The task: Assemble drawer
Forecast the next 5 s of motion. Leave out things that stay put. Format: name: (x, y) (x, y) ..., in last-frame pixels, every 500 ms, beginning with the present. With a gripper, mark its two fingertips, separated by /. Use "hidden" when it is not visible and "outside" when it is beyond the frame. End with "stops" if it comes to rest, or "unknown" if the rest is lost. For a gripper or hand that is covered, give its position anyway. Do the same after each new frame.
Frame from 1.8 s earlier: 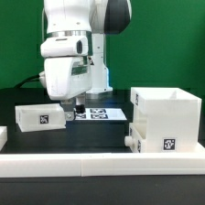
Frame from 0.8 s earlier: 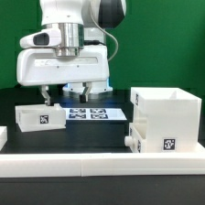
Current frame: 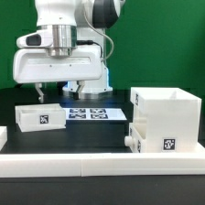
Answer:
small white drawer with knob: (41, 117) (41, 117) (41, 117) (41, 117) (43, 117) (49, 117) (63, 114) (73, 114) (79, 116) (85, 119) (91, 118)
gripper: (46, 102)/(73, 100) (46, 105)/(72, 103) (47, 112)/(72, 110) (49, 119)/(73, 116) (58, 119)/(66, 118) (61, 118)/(63, 118) (79, 113)/(80, 113) (89, 113)/(91, 112) (85, 116)/(86, 115) stops

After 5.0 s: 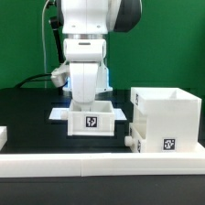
small white drawer with knob: (91, 118) (95, 117) (100, 119) (105, 121) (112, 122) (115, 121) (116, 120) (120, 121) (128, 121) stops
gripper: (85, 116)/(85, 116) (85, 116)/(85, 116) (94, 117)/(94, 116) (95, 116)/(95, 116) (102, 119)/(101, 118) (104, 118)/(104, 118) (106, 117)/(106, 116) (110, 118)/(110, 117) (118, 118)/(118, 118) (118, 119)/(116, 116) (118, 106)/(115, 101)

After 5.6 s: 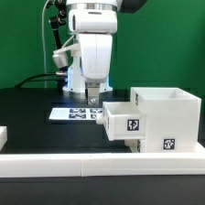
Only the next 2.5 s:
small white drawer with knob: (128, 121) (128, 121) (132, 121) (142, 121) (154, 121) (159, 120)
gripper: (92, 105)/(89, 98) (81, 130)/(78, 120) (96, 136)/(92, 125) (117, 135)/(111, 124) (124, 135)/(117, 123) (130, 134)/(123, 122)

